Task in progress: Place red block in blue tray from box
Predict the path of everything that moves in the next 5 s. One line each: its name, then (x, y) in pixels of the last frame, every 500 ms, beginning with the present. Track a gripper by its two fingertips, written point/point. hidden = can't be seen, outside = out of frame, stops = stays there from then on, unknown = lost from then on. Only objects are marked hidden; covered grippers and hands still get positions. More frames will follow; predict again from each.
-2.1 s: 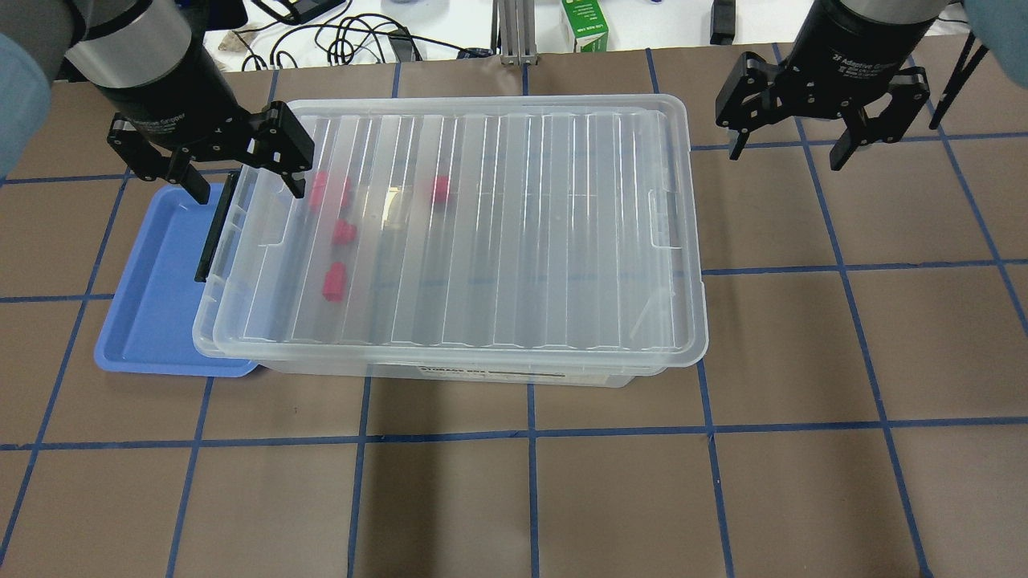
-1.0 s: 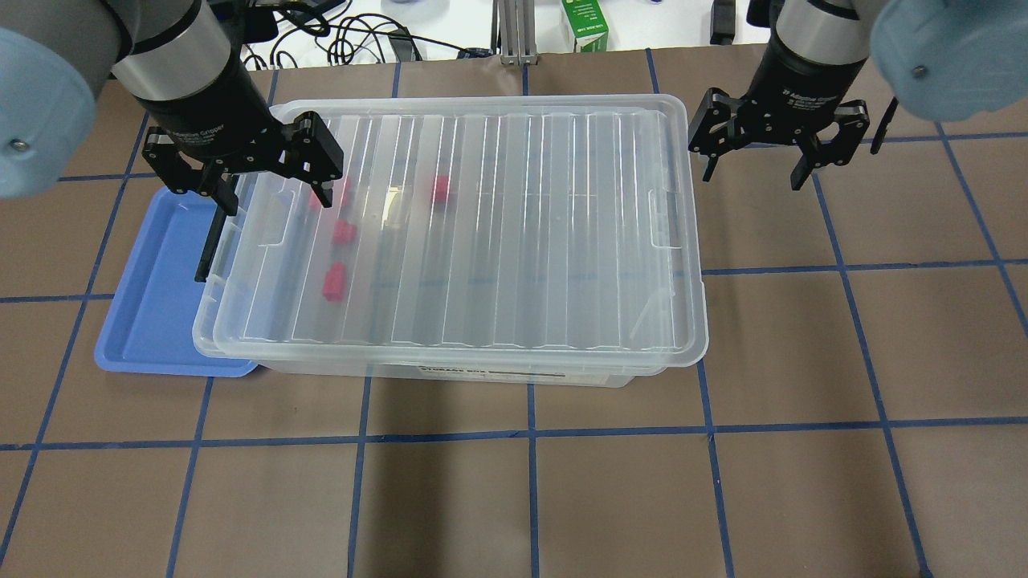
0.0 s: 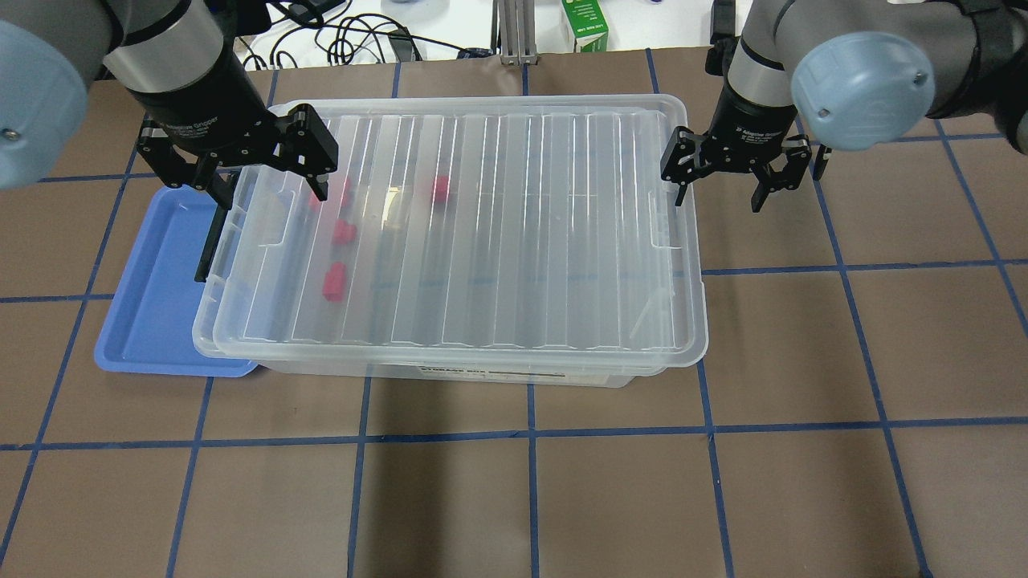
clear plastic lid: (469, 226) (469, 226) (472, 226) (480, 226) (500, 226) (525, 226) (552, 226) (584, 226) (611, 226) (627, 226) (630, 226)
robot's right gripper: (664, 192)/(732, 197) (661, 198)/(727, 202) (666, 199)/(731, 200) (672, 199)/(737, 198) (689, 198)/(753, 194) (711, 193)/(775, 188) (738, 188)/(801, 181) (768, 187)/(831, 178) (791, 186)/(854, 175) (811, 186)/(873, 175) (818, 170)/(885, 159)

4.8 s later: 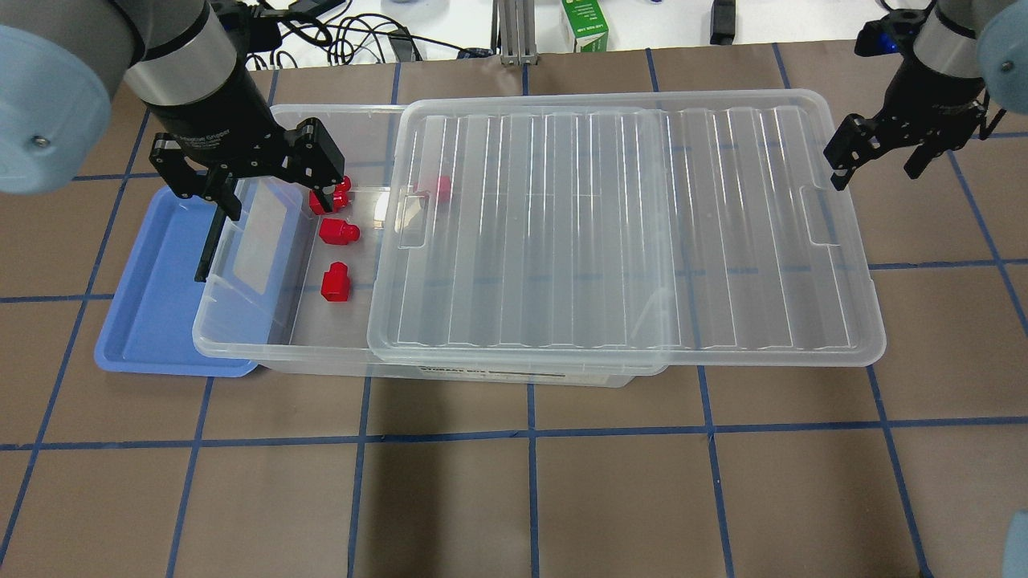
robot's left gripper: (241, 210)/(323, 201) (247, 215)/(323, 212) (261, 233)/(328, 234) (283, 260)/(345, 259) (292, 266)/(352, 262) (302, 269)/(360, 263) (305, 275)/(361, 269) (309, 278)/(364, 273) (309, 279)/(362, 274) (305, 284)/(358, 279) (320, 283)/(348, 281)
robot's right gripper: (812, 180)/(876, 169) (827, 146)/(901, 139) (815, 126)/(894, 120) (805, 129)/(883, 122) stops

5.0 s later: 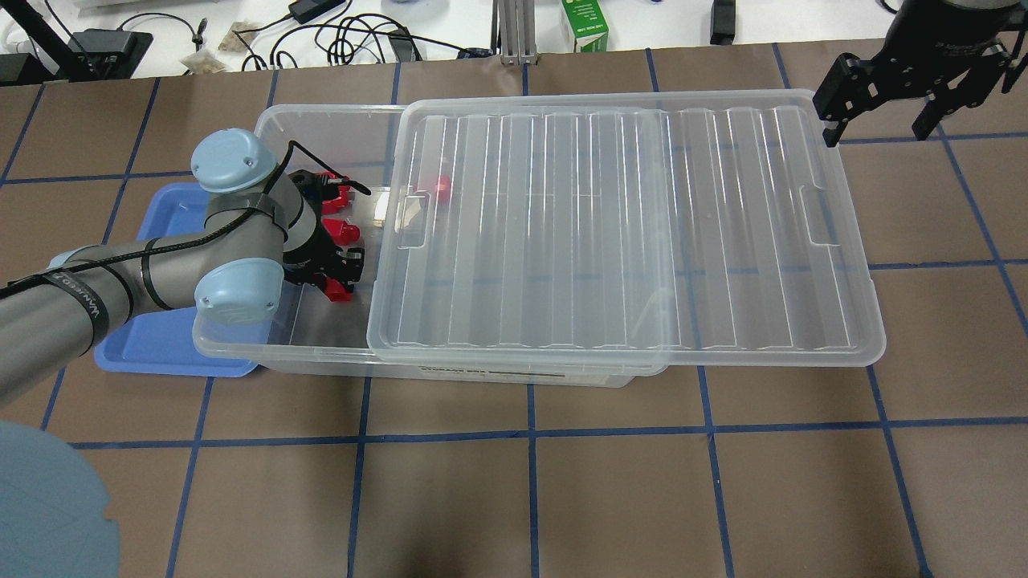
clear plastic lid: (630, 226) (630, 226) (630, 226) (630, 226) (630, 226) (630, 226) (630, 226) (630, 226) (625, 226) (606, 225) (552, 226)
red block: (337, 284) (327, 261) (308, 247) (251, 244) (193, 241) (157, 242) (174, 250) (186, 260) (193, 267) stops
robot's left gripper: (319, 283)/(349, 281) (318, 263)/(339, 262) (291, 243)/(314, 241) (203, 216)/(229, 216) (128, 232)/(152, 234) (145, 242)/(163, 245) (169, 257)/(186, 259) (158, 254)/(189, 258) (126, 235)/(177, 238) (151, 202)/(215, 203) (208, 188)/(280, 191)
robot's right gripper: (804, 133)/(883, 126) (803, 137)/(882, 130) (803, 138)/(881, 131) (803, 138)/(881, 132) (802, 139)/(880, 132) (802, 138)/(880, 131) (812, 149)/(889, 143) (857, 181)/(932, 181) (848, 211)/(920, 213) (814, 208)/(883, 206) (765, 201)/(833, 195)

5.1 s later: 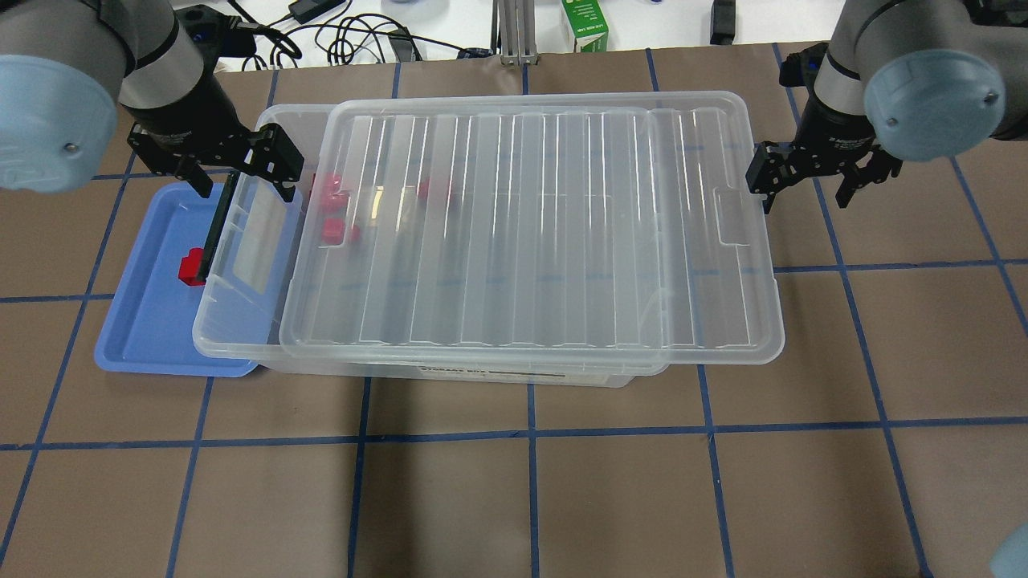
clear plastic lid: (538, 226) (511, 226) (488, 226) (470, 226) stops
robot's left gripper: (210, 189)/(284, 192) (228, 195)/(306, 195) (244, 190)/(324, 190) stops
robot's right gripper: (752, 200)/(819, 194) (713, 202)/(779, 197) (691, 204)/(756, 201) (682, 203)/(746, 198) (692, 161)/(762, 157) (689, 141)/(767, 145) (701, 147)/(783, 150) (714, 147)/(797, 149) stops

